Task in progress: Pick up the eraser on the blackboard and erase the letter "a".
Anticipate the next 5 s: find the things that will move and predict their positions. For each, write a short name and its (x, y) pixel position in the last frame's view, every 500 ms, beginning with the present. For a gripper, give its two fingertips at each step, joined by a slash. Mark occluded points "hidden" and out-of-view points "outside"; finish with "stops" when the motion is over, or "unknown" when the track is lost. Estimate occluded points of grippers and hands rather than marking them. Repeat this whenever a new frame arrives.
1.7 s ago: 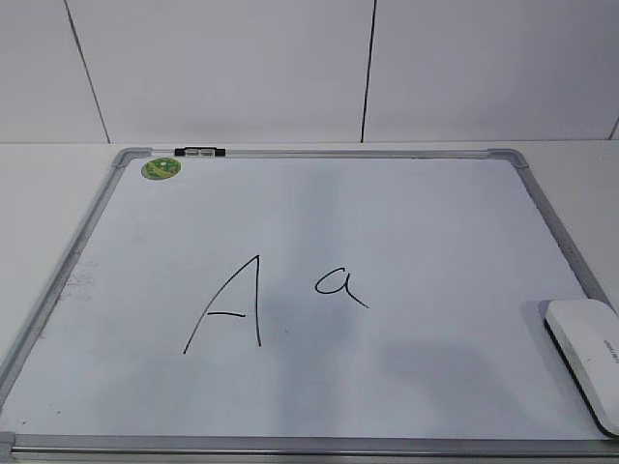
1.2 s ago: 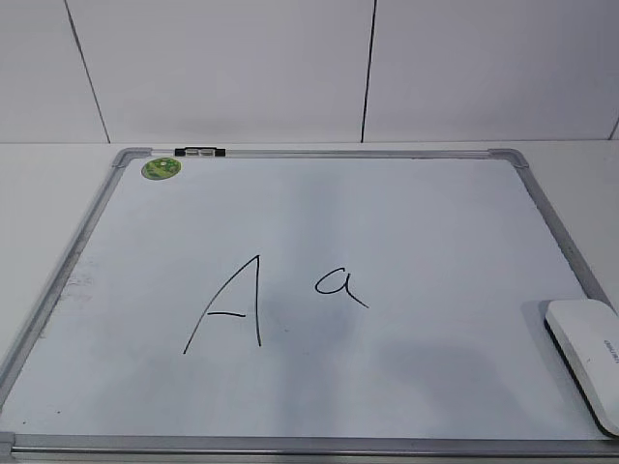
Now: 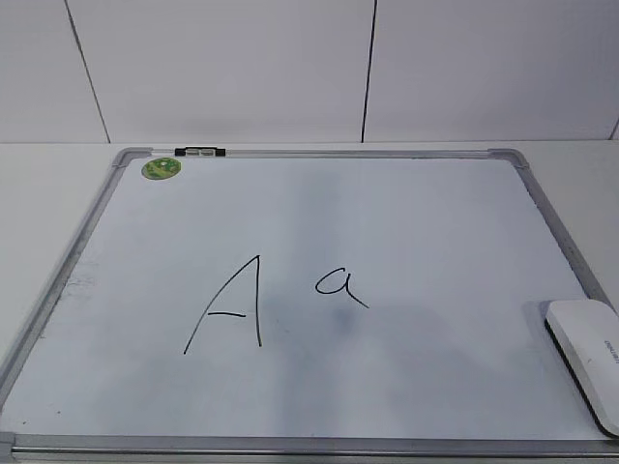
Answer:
robot's right gripper: outside outside outside outside outside (598, 376)/outside (586, 364)/outside (581, 369)/outside (579, 380)/outside (586, 380)/outside (585, 378)/outside

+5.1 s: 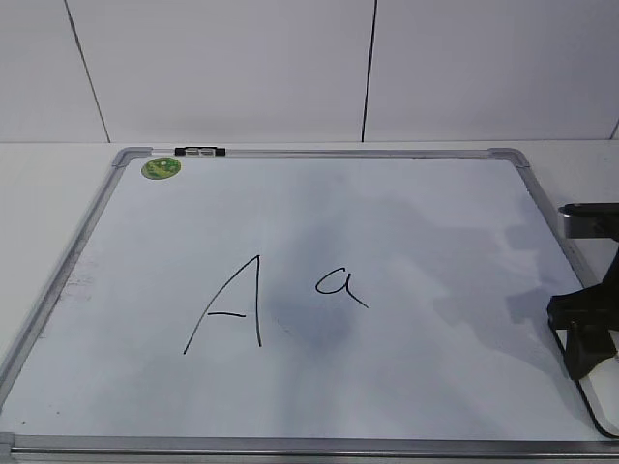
white eraser: (598, 365) (599, 345) (571, 314) (549, 300) (545, 325) (545, 325) (545, 324) (545, 324) (545, 324) (548, 325) (552, 325)
robot's left gripper: outside outside outside outside outside outside outside outside/(43, 177) (49, 220)/(89, 214) (74, 223)/(109, 218) (80, 238)/(111, 234)
robot's right gripper: (585, 379)/outside (584, 357)/outside (553, 313)/(616, 309) (512, 310)/(573, 296) (518, 336)/(578, 313) (518, 334)/(577, 312) (511, 327)/(570, 306) (514, 329)/(572, 307) (518, 333)/(577, 311) (519, 335)/(579, 313) (527, 335)/(586, 312)

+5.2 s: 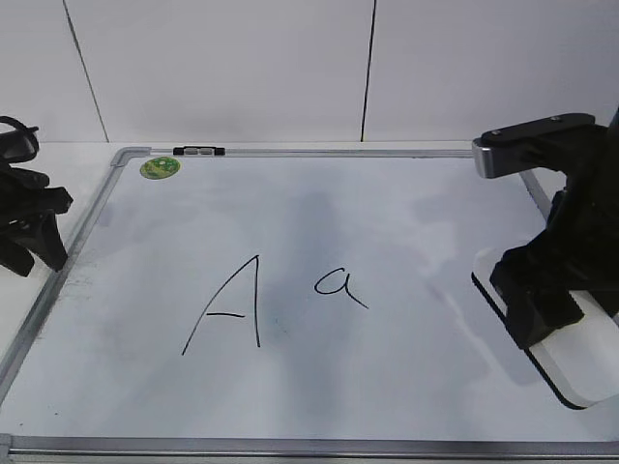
white eraser: (553, 326) (555, 325) (556, 325) (556, 325) (536, 294) (492, 264) (424, 251) (394, 271) (370, 287) (346, 303) (338, 308)
robot's left gripper: (80, 240)/(110, 236) (82, 250)/(109, 246) (89, 248)/(107, 246) (103, 247)/(108, 247) (107, 249)/(110, 249) (107, 249)/(110, 249) (108, 249)/(111, 249) stops
robot's right gripper: (527, 335)/(586, 312) (529, 335)/(588, 311) (531, 335)/(589, 310) (531, 335)/(590, 310) (532, 334)/(590, 309) (455, 248)/(506, 228) (402, 255)/(447, 237) (371, 275)/(413, 257) (367, 292)/(408, 273) (313, 313)/(355, 288) (320, 309)/(361, 283)

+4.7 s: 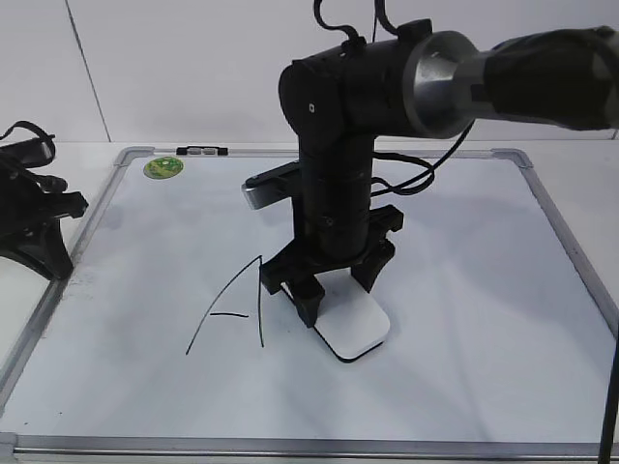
white eraser: (336, 310) (339, 307) (342, 303) (355, 295) (379, 278) (424, 234) (477, 169) (520, 152) (552, 195) (582, 238) (571, 243)
robot's right gripper: (312, 314)/(354, 288) (324, 306)/(365, 280) (326, 305)/(366, 279) (329, 302)/(369, 277) (359, 282)/(399, 262) (382, 222)/(426, 206) (424, 124)/(480, 111) (509, 169)/(572, 156) (559, 185)/outside (560, 235)/outside (541, 257)/(597, 254)

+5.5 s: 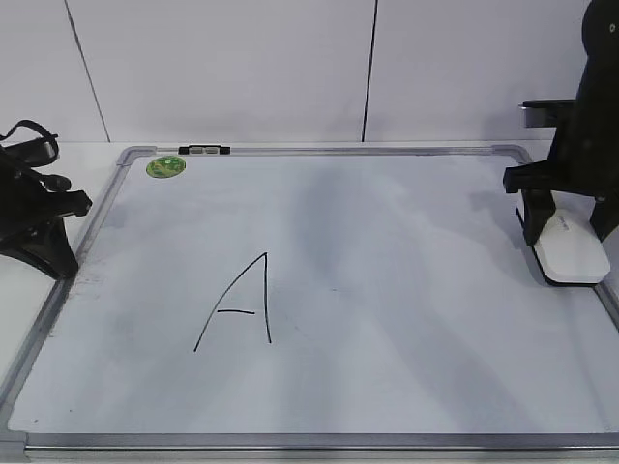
white eraser: (562, 242) (553, 252) stops
robot's left gripper: (111, 252)/(113, 251) (112, 252)/(113, 251) (112, 252)/(113, 251) (112, 252)/(113, 251) (113, 251)/(115, 251) (90, 230)/(119, 227) (68, 166)/(109, 164) (16, 89)/(75, 87) outside outside outside
robot's right gripper: (537, 240)/(590, 239) (528, 255)/(578, 253) (529, 254)/(580, 251) (525, 255)/(579, 252) (516, 249)/(579, 247) (514, 244)/(577, 242) (519, 221)/(583, 220) (556, 133)/outside outside outside outside

